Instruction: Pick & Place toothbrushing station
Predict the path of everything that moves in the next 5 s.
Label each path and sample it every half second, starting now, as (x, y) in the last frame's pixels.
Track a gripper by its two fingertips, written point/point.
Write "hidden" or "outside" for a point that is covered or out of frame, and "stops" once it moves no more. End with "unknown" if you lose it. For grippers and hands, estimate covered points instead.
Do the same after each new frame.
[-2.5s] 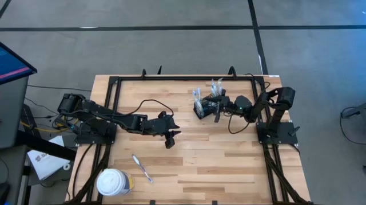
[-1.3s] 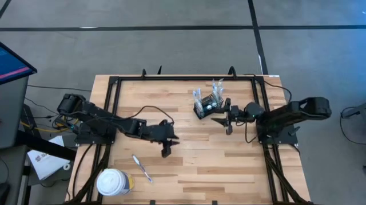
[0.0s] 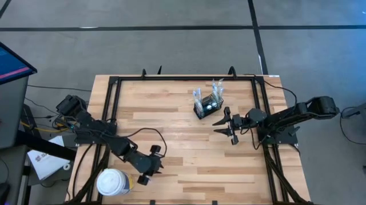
white wrapped toothbrush: (142, 169) hidden hidden hidden hidden hidden hidden hidden hidden (180, 135) (187, 127)
robot's left gripper: (163, 169)/(161, 173) (161, 173)/(160, 177) (161, 179)/(159, 183) (158, 180)/(156, 185) (156, 182)/(154, 186) (154, 185)/(153, 186) (158, 179)/(158, 179) (168, 164)/(168, 164) (179, 148)/(179, 148) (187, 131)/(187, 131) (189, 120)/(189, 120)

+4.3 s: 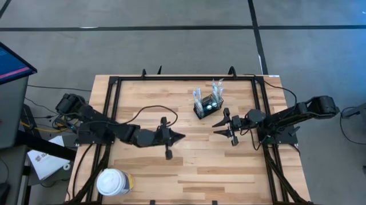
white wrapped toothbrush: (177, 141) (184, 127) (192, 128) (200, 128) (202, 127) (205, 127) (207, 127) (209, 127) (210, 127) (209, 125) (208, 121)
robot's left gripper: (185, 136)/(185, 136) (188, 122)/(188, 122) (195, 121)/(195, 121) (204, 123)/(204, 123) (206, 121)/(206, 121) (213, 124)/(213, 124) (211, 123)/(211, 123) (212, 123)/(212, 123) (214, 124)/(214, 124) (214, 124)/(214, 124) (208, 121)/(209, 123)
robot's right gripper: (213, 132)/(212, 127) (210, 136)/(208, 131) (208, 135)/(207, 130) (209, 135)/(207, 130) (208, 134)/(207, 129) (208, 133)/(207, 128) (208, 132)/(206, 127) (208, 132)/(207, 127) (208, 132)/(207, 127) (207, 129)/(207, 129) (208, 124)/(208, 124)

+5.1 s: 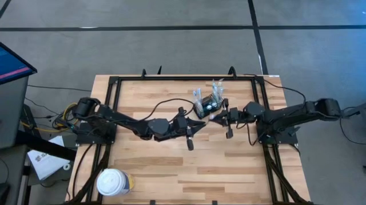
white wrapped toothbrush: (208, 121) (217, 104) (220, 100) (214, 102) (209, 104) (207, 105) (204, 105) (204, 105) (202, 106) stops
robot's right gripper: (208, 120)/(208, 120) (218, 101)/(218, 101) (222, 96)/(222, 96) (217, 97)/(217, 97) (211, 98)/(211, 98) (208, 99)/(208, 99) (205, 101)/(205, 101) (205, 102)/(205, 102) (205, 103)/(205, 101) (205, 103)/(206, 98) (212, 106)/(211, 101)

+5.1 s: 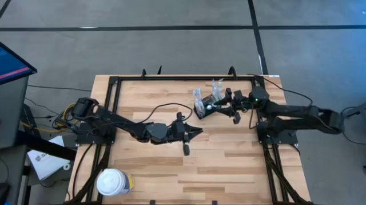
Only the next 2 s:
robot's left gripper: (203, 129)/(204, 130) (173, 123)/(173, 124) (156, 119)/(157, 120) stops
robot's right gripper: (214, 109)/(213, 103) (233, 118)/(232, 113) (243, 123)/(241, 119) (238, 126)/(235, 122) (231, 131)/(229, 127)

